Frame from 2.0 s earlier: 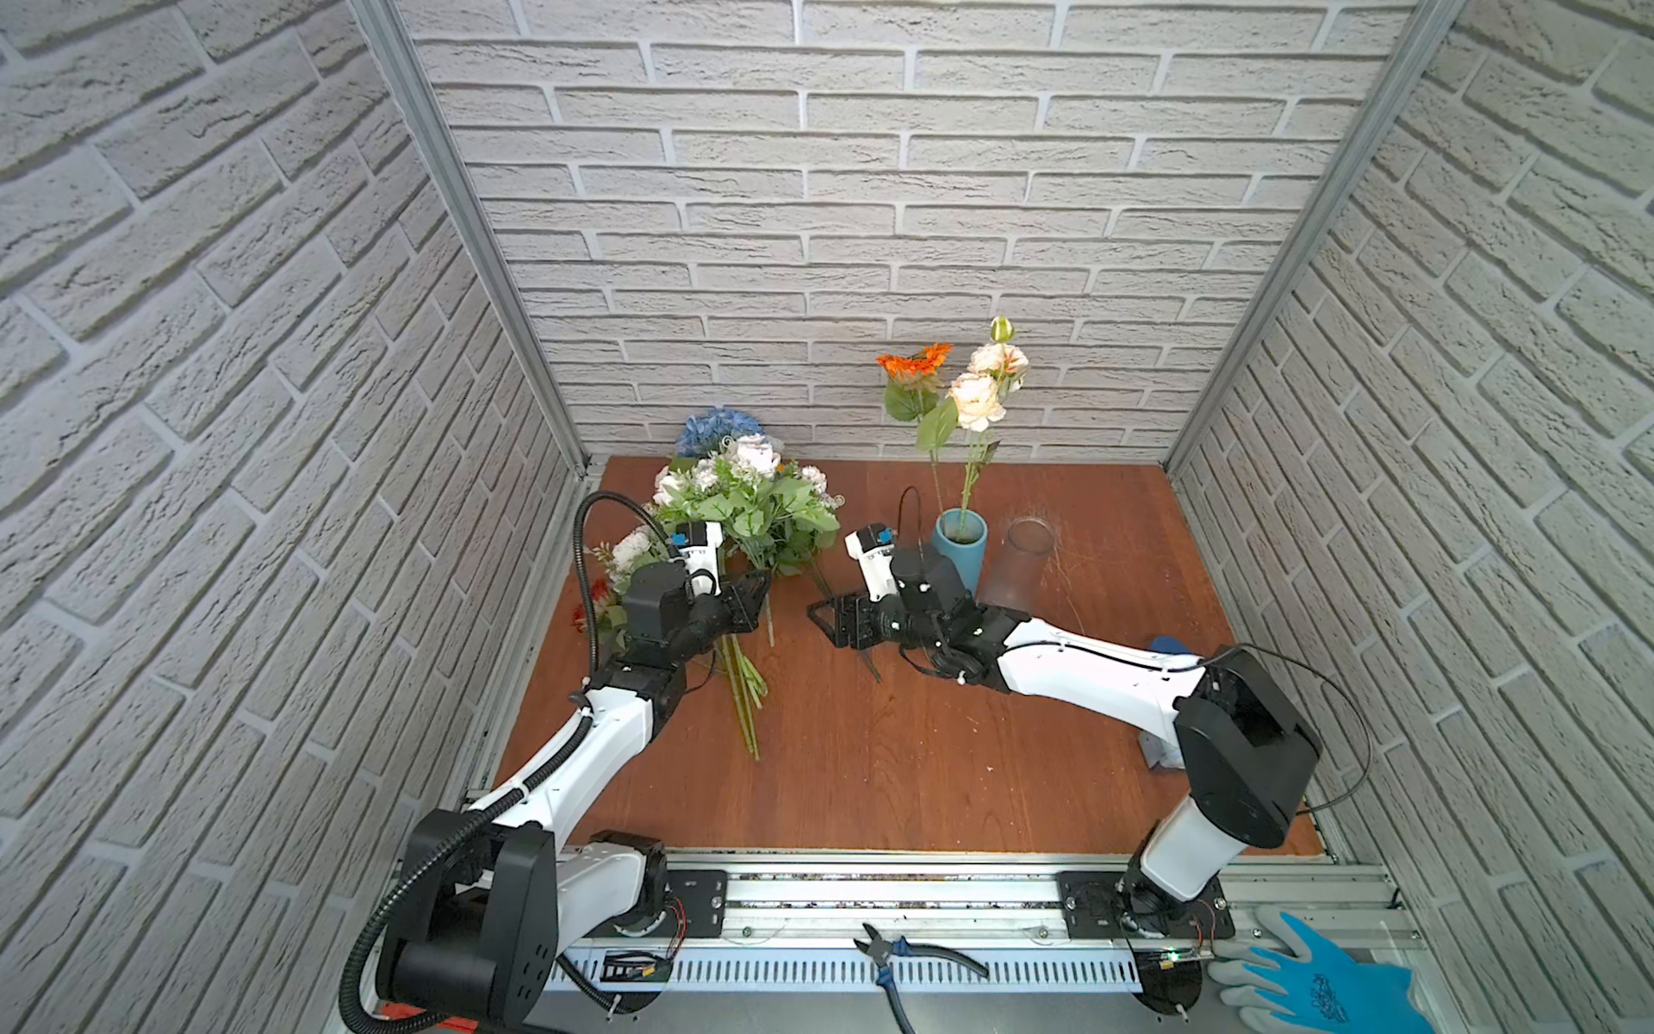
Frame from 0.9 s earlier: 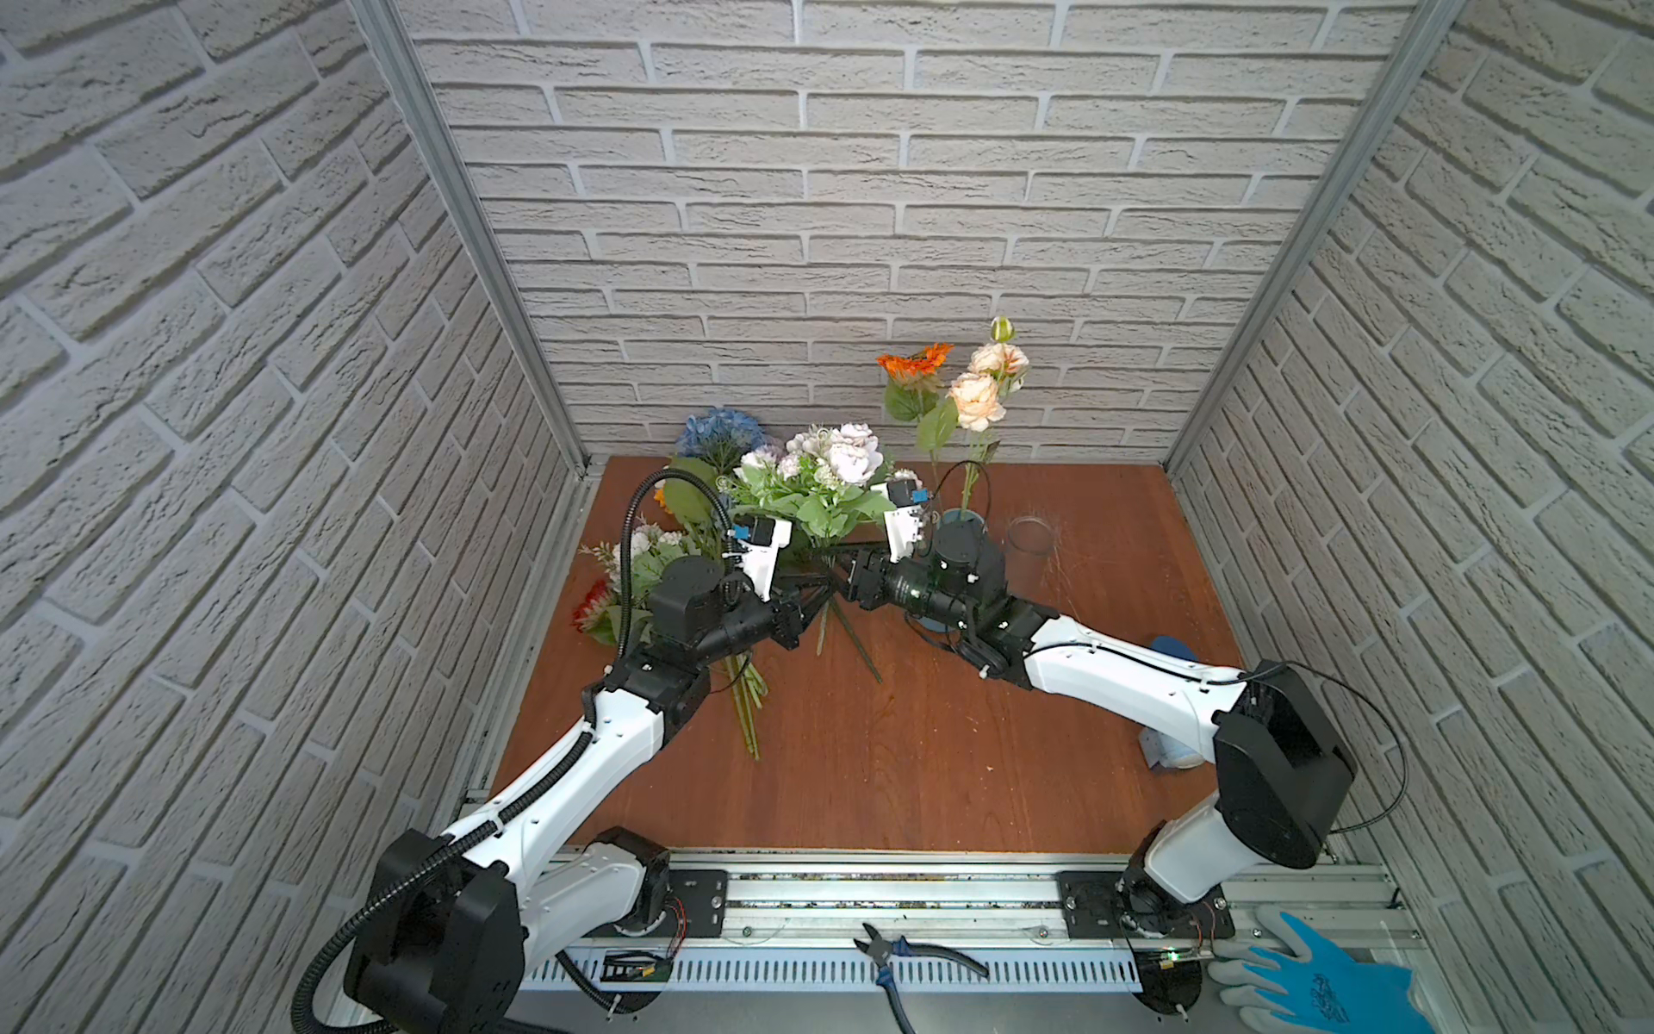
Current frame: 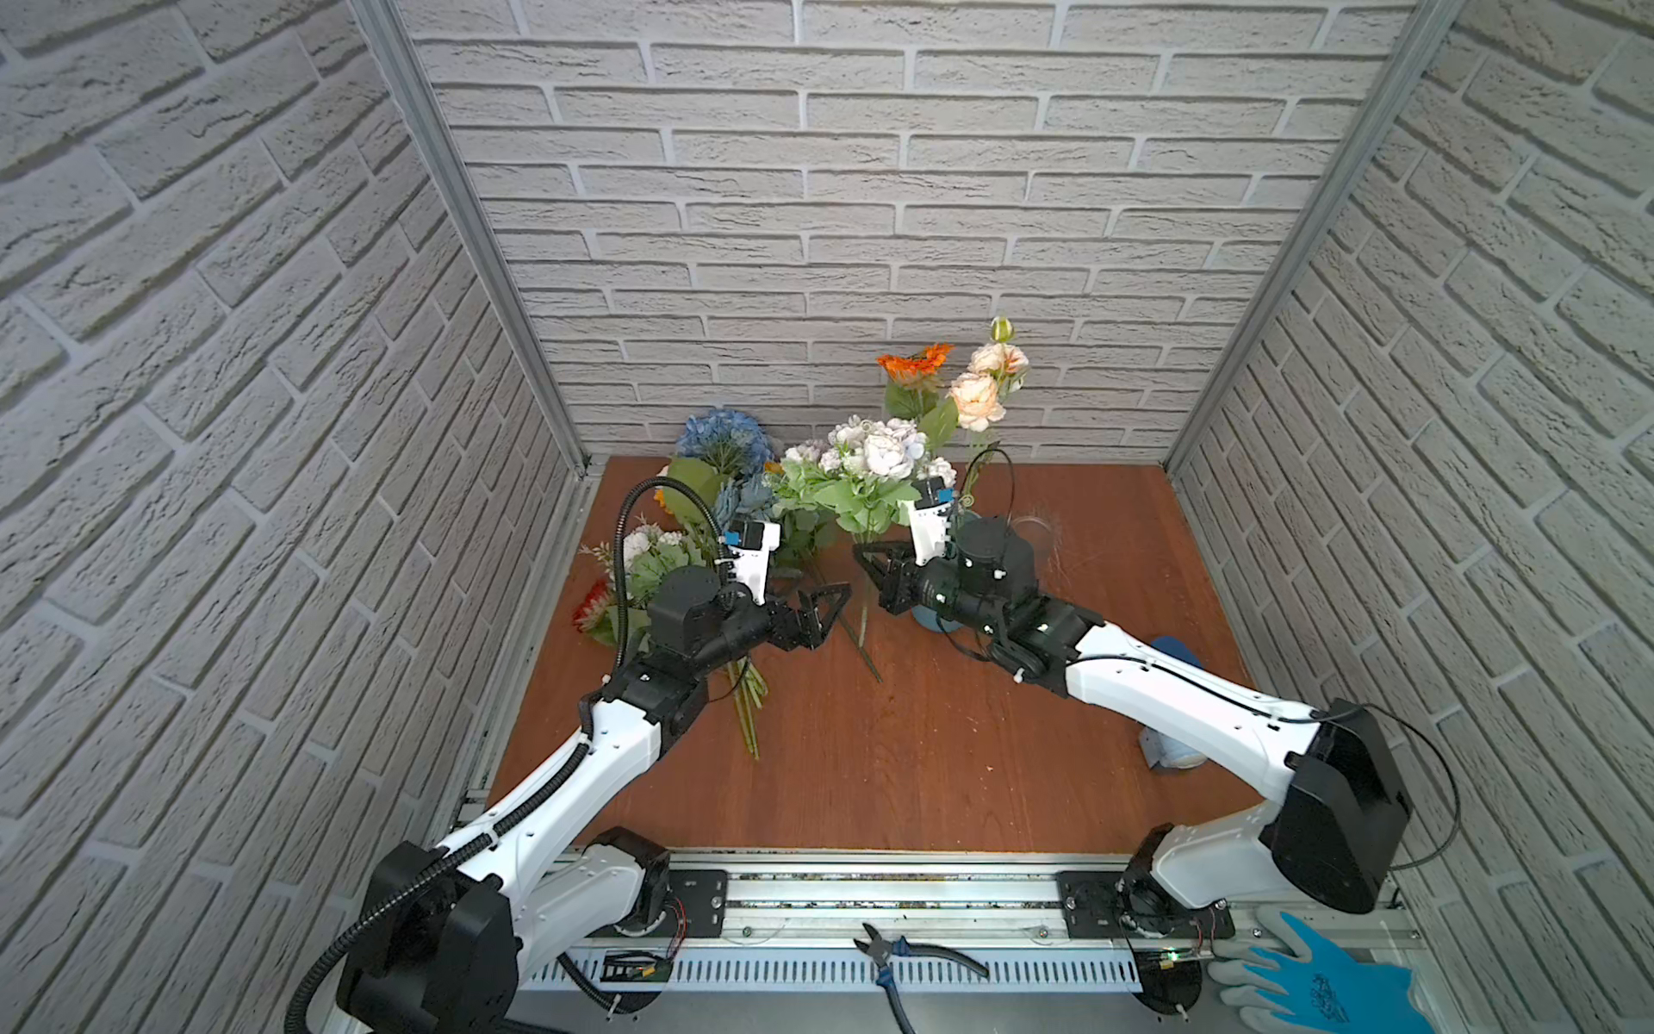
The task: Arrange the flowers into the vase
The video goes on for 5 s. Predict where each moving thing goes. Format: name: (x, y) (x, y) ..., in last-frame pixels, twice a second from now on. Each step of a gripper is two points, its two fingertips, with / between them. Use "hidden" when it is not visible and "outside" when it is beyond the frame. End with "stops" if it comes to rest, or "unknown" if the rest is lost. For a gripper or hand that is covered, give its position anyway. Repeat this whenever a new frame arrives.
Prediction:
pale pink and white bouquet: (861, 483) (995, 427) (992, 423) (988, 434) (984, 467) (980, 500) stops
robot's left gripper: (807, 577)/(849, 588) (782, 590)/(827, 581) (766, 608)/(810, 590) (763, 610)/(807, 592) (764, 612)/(807, 593) (766, 614)/(808, 594) (767, 613)/(809, 593) (748, 597)/(790, 573) (770, 591)/(807, 568) (805, 599)/(833, 584) (817, 588)/(841, 576)
robot's right gripper: (853, 550)/(856, 549) (964, 493)/(968, 492) (986, 449)/(990, 447) (960, 480)/(964, 479) (961, 517)/(970, 514) (954, 538)/(984, 529) (956, 574)/(996, 563) (971, 621)/(1027, 607) (934, 676)/(984, 660) (911, 663)/(960, 648) (910, 663)/(958, 647)

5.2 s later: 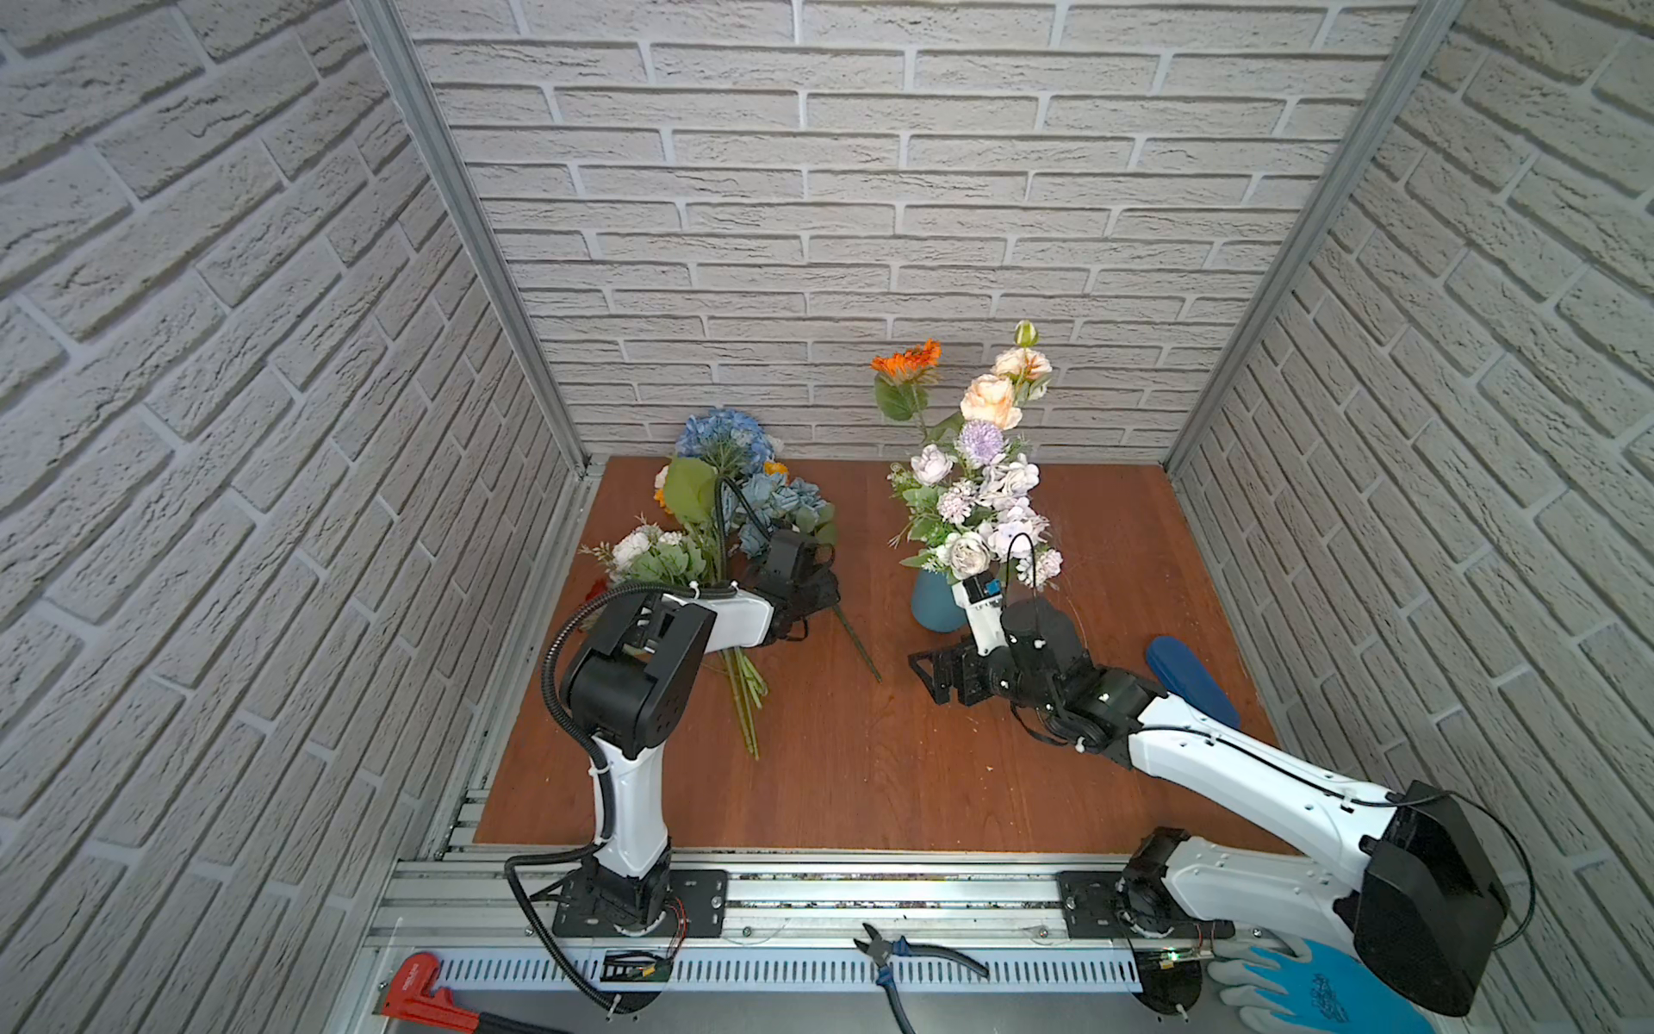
blue rose bouquet: (786, 533) (795, 525) (792, 490) (779, 434) (787, 399) (804, 377) (854, 367) (910, 362) (927, 372) stops
robot's left gripper: (819, 589)/(838, 579) (829, 587)/(830, 586) (824, 574)/(824, 574) (811, 521)/(812, 521) (842, 507)/(843, 507) (846, 482)/(847, 483) (873, 484)/(874, 485) (917, 497)/(917, 498) (921, 506)/(921, 506) (934, 514)/(934, 514) (935, 515)/(936, 517)
robot's right gripper: (910, 661)/(958, 644) (916, 657)/(965, 638) (920, 654)/(969, 635) (941, 652)/(989, 630) (931, 582)/(977, 577) (965, 534)/(1010, 541) (962, 566)/(1012, 555) (940, 534)/(976, 508) (904, 570)/(932, 545) (898, 549)/(911, 536) (899, 548)/(901, 545)

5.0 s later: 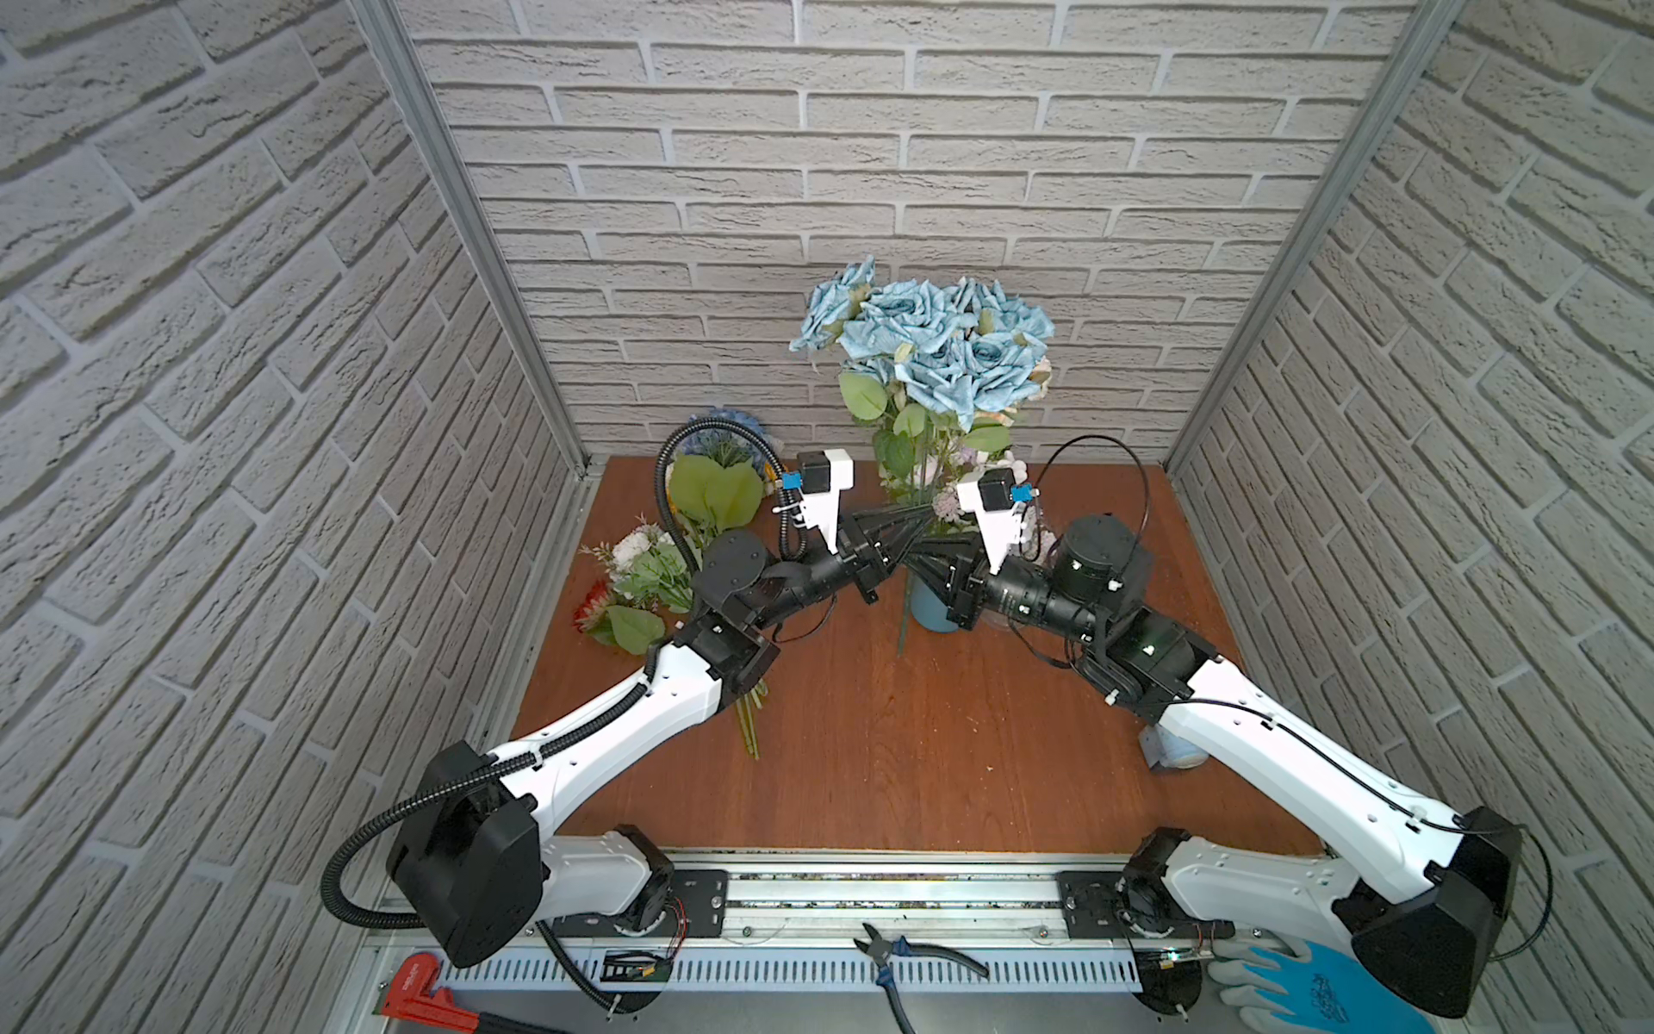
blue rose bouquet: (930, 370) (1017, 351) (1137, 326) (1195, 327) (1211, 341) (1193, 342) (1170, 344) (1158, 352) (1142, 357) (1133, 362) (1107, 397)
orange flower: hidden hidden (910, 390) (910, 390) (913, 389) (948, 383) (975, 383) (982, 383) (1000, 388) stops
peach rose stem: (998, 403) (998, 403) (998, 403) (998, 403) (999, 404) (1019, 412) (1042, 422) (1044, 427) (1054, 437) (1060, 444) (1062, 455)
robot's left gripper: (935, 515)/(936, 517) (917, 512)/(945, 554) (841, 539)/(883, 546) (982, 602)/(1027, 626) (1004, 552)/(1047, 571) (981, 513)/(1020, 527) (939, 497)/(974, 503) stops
robot's right gripper: (899, 548)/(901, 545) (944, 534)/(946, 532) (1062, 488)/(1067, 487) (1104, 500)/(1109, 499) (1116, 496)/(1121, 496) (1096, 502)/(1101, 502) (1058, 478)/(1062, 478) (1029, 469)/(1032, 468) (1009, 462)/(1013, 461) (1007, 465)/(1011, 464) (996, 493)/(999, 492)

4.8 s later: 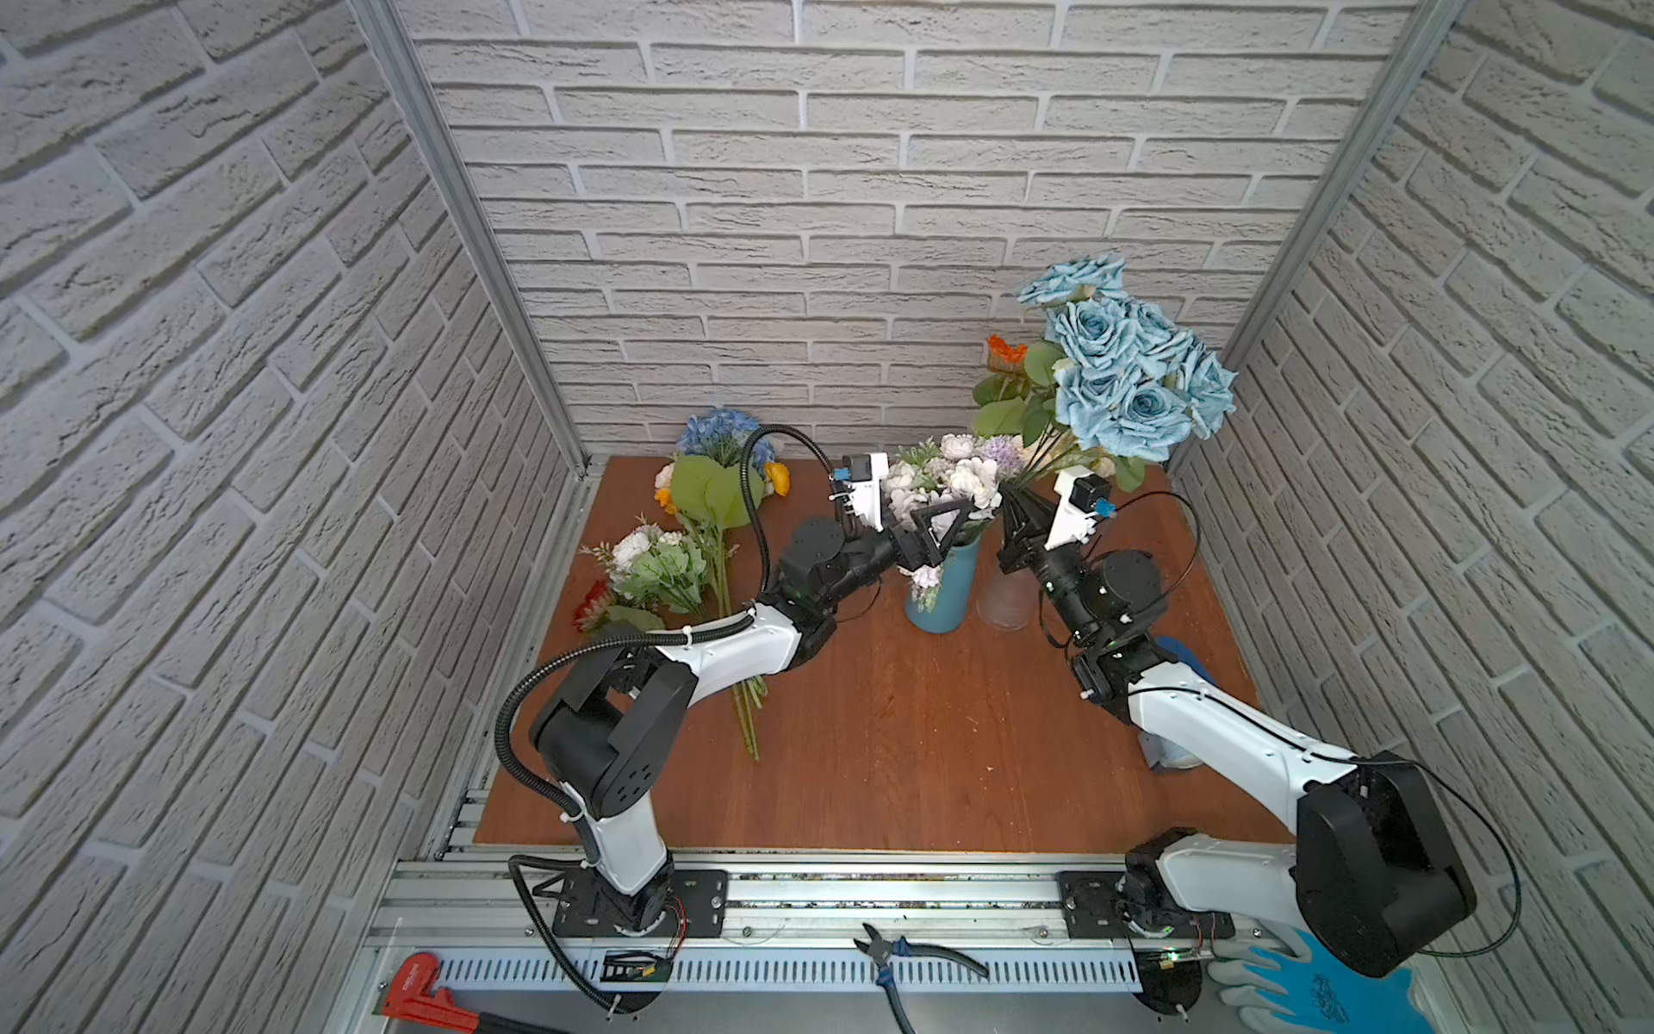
blue rose bouquet: (1116, 385) (1093, 414) (1069, 423) (1054, 442) (1059, 463) (1058, 480) (1057, 487) (1054, 475) (1050, 459) (1050, 464) (1052, 478)
orange flower: (1008, 388) (1018, 393) hidden (1039, 403) (1028, 393) (1027, 395) (1026, 396) (1022, 393) stops
robot's left gripper: (935, 498)/(968, 503) (934, 495)/(967, 500) (932, 494)/(964, 499) (922, 490)/(954, 496) (846, 491)/(885, 493) (823, 536)/(862, 526) stops
robot's right gripper: (999, 484)/(1003, 483) (989, 501)/(996, 499) (986, 503)/(1002, 497) (991, 531)/(1026, 517) (970, 615)/(1021, 595) (926, 623)/(976, 609) (951, 594)/(1002, 583) (1005, 569)/(1032, 562) (991, 531)/(1021, 526) (989, 566)/(1020, 557) (1004, 597)/(1033, 590)

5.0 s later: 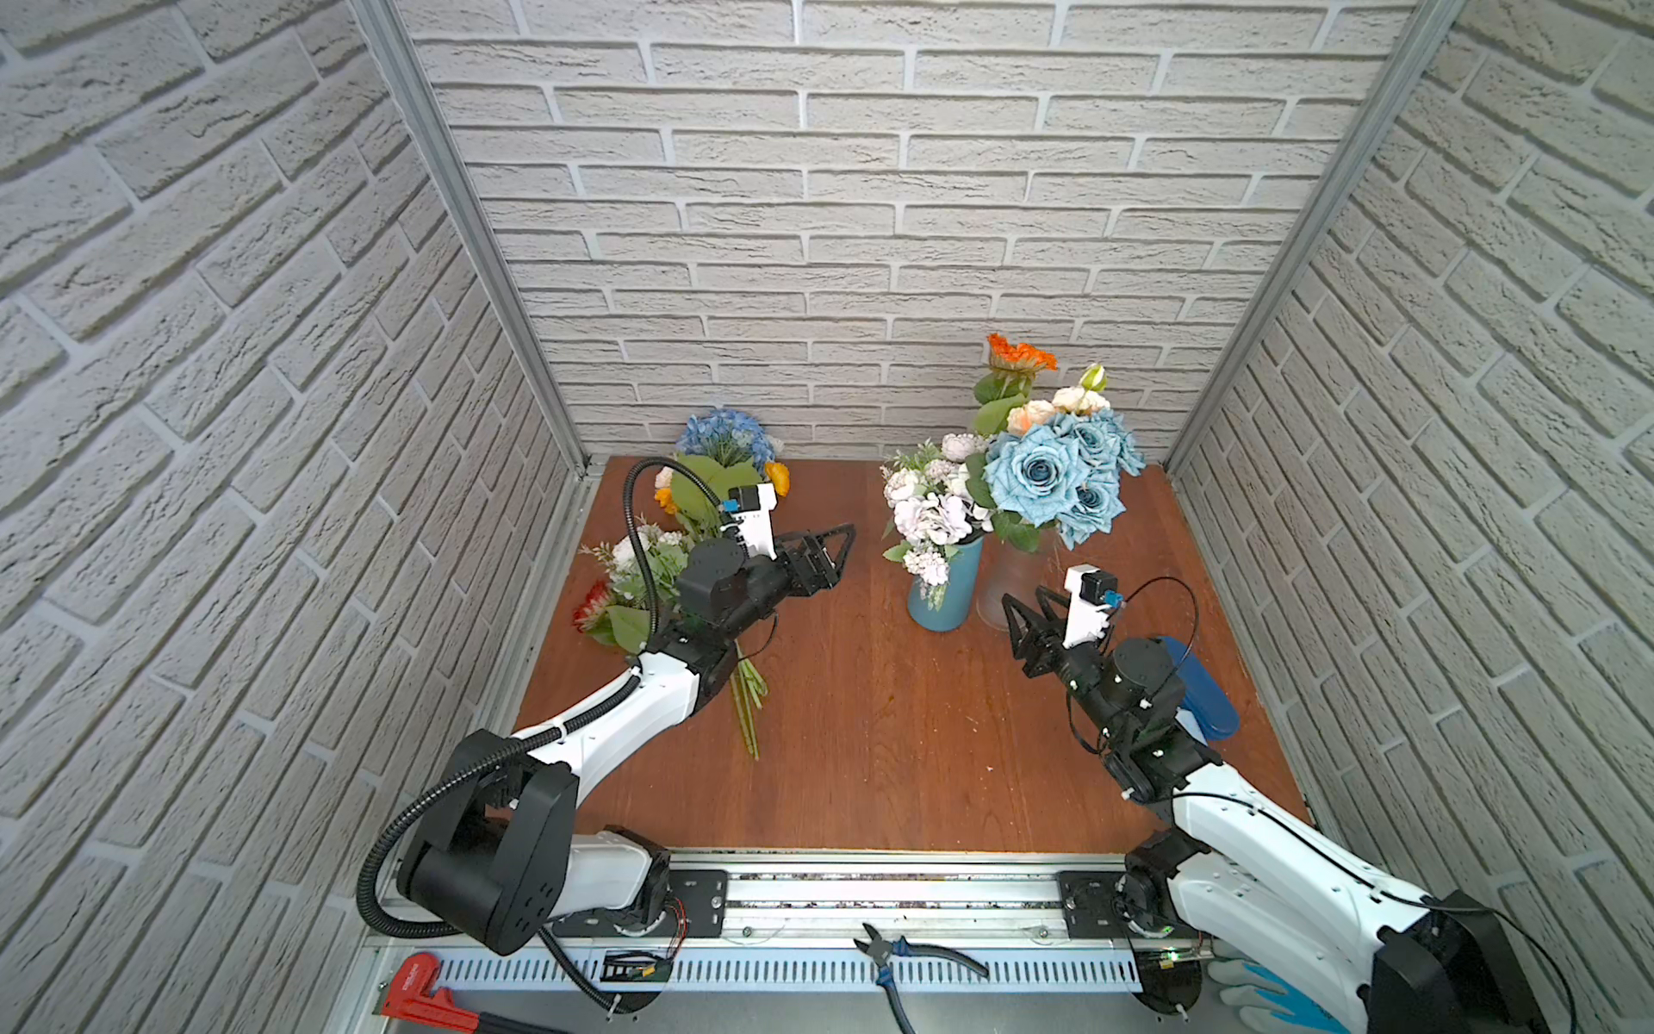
blue rose bouquet: (1052, 478) (1052, 478) (1052, 468) (1039, 470) (1017, 478) (1006, 481) (1008, 477) (1010, 473) (1019, 483) stops
orange flower: (1010, 388) (1010, 388) (1005, 385) (996, 383) (991, 383) (985, 381) (977, 379) (969, 377) (982, 379) stops
robot's right gripper: (1004, 597)/(1033, 590) (999, 548)/(1021, 543) (1006, 511)/(1024, 505) (1001, 507)/(1003, 506) (975, 530)/(976, 530) (973, 549)/(987, 542) (979, 530)/(993, 524) (983, 527)/(983, 527) (975, 560)/(990, 553) (1008, 554)/(1027, 547) (1005, 606)/(1041, 596)

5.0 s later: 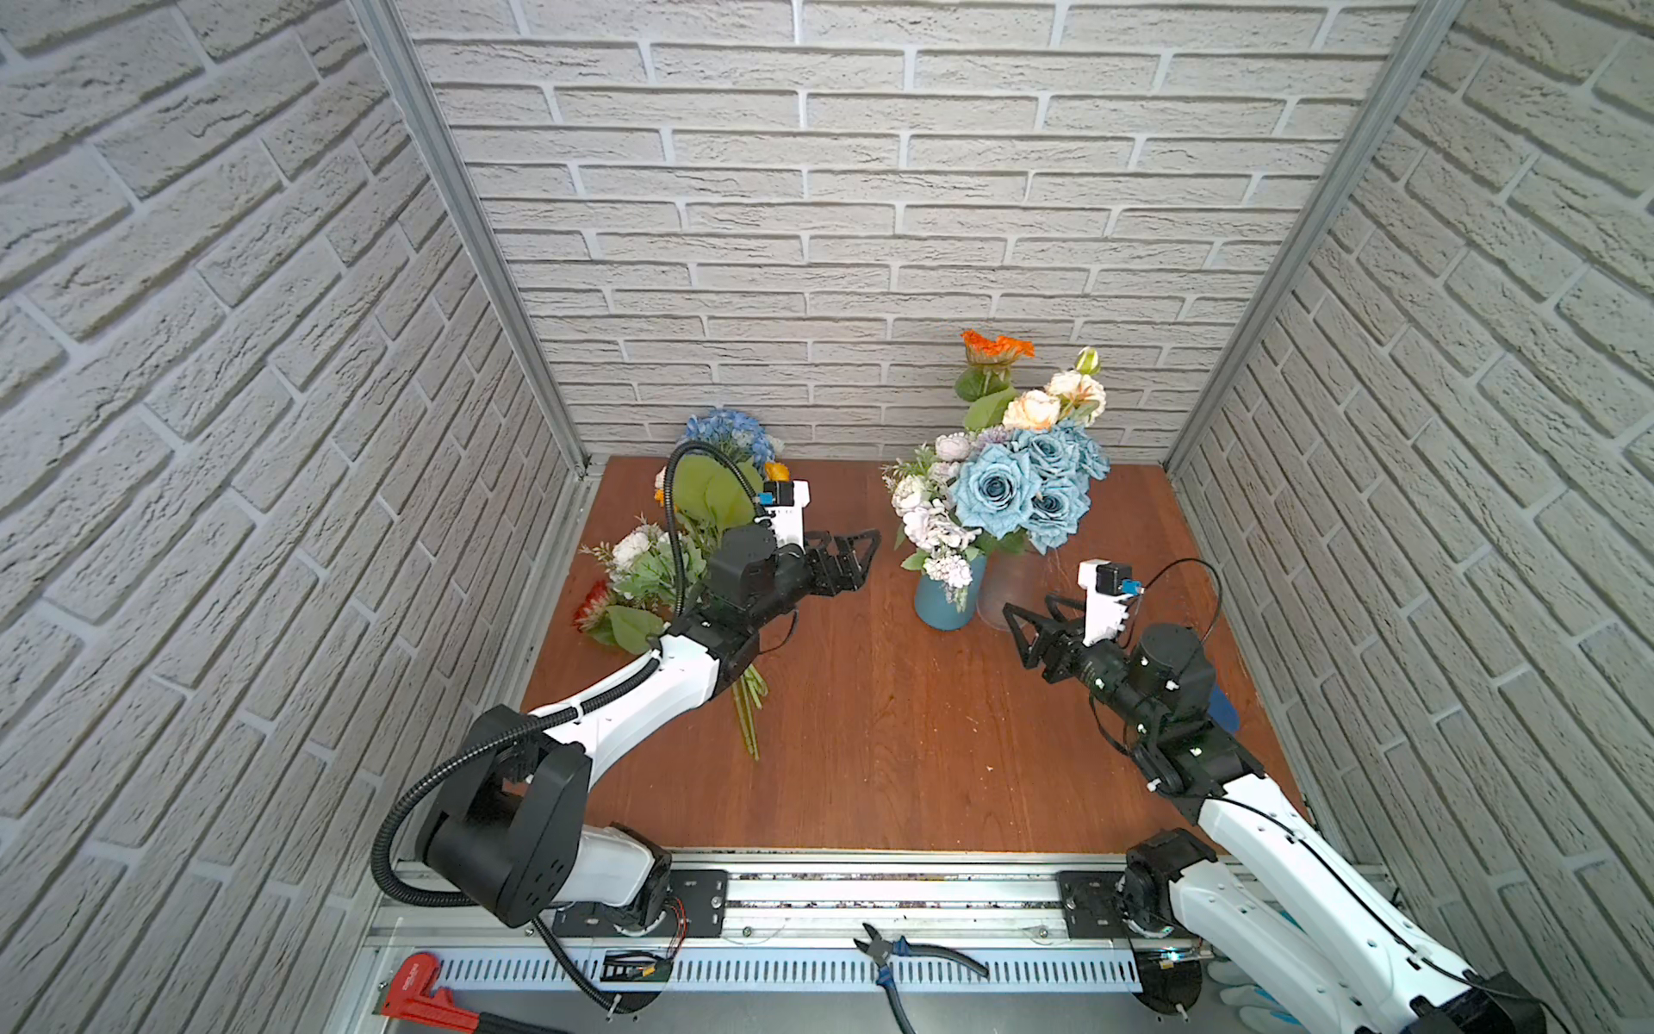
pale pink and white bouquet: (936, 512) (936, 512) (936, 512) (933, 509) (922, 498) (903, 480) (886, 466) (870, 454) (861, 447) (853, 437) (845, 429)
blue rose bouquet: (1023, 489) (1023, 489) (1023, 489) (1021, 487) (1006, 478) (982, 455) (961, 439) (942, 426) (930, 416) (920, 403) (912, 396)
teal vase: (954, 576) (954, 576) (954, 576) (951, 575) (941, 565) (924, 547) (909, 532) (896, 519) (889, 509) (879, 499) (871, 491)
orange flower: (990, 380) (990, 380) (990, 380) (987, 379) (977, 371) (958, 357) (943, 345) (930, 333) (917, 323) (902, 313) (894, 305)
peach rose stem: (1047, 414) (1047, 414) (1047, 414) (1044, 411) (1033, 402) (1011, 386) (992, 373) (976, 361) (964, 352) (948, 339) (941, 331)
robot's left gripper: (835, 537)/(879, 534) (841, 552)/(880, 543) (856, 570)/(885, 555) (871, 558)/(898, 539) (877, 557)/(902, 538) (875, 558)/(900, 539) (852, 565)/(878, 544) (836, 565)/(862, 545) (822, 568)/(849, 548) (811, 572)/(840, 552) (805, 575)/(835, 555)
robot's right gripper: (1005, 606)/(1041, 596) (944, 643)/(980, 634) (935, 636)/(968, 637) (936, 615)/(968, 621) (925, 597)/(957, 604) (907, 577)/(939, 584) (888, 555)/(919, 561) (878, 546)/(909, 553) (871, 538)/(903, 543) (864, 526)/(895, 531) (861, 515)/(891, 520)

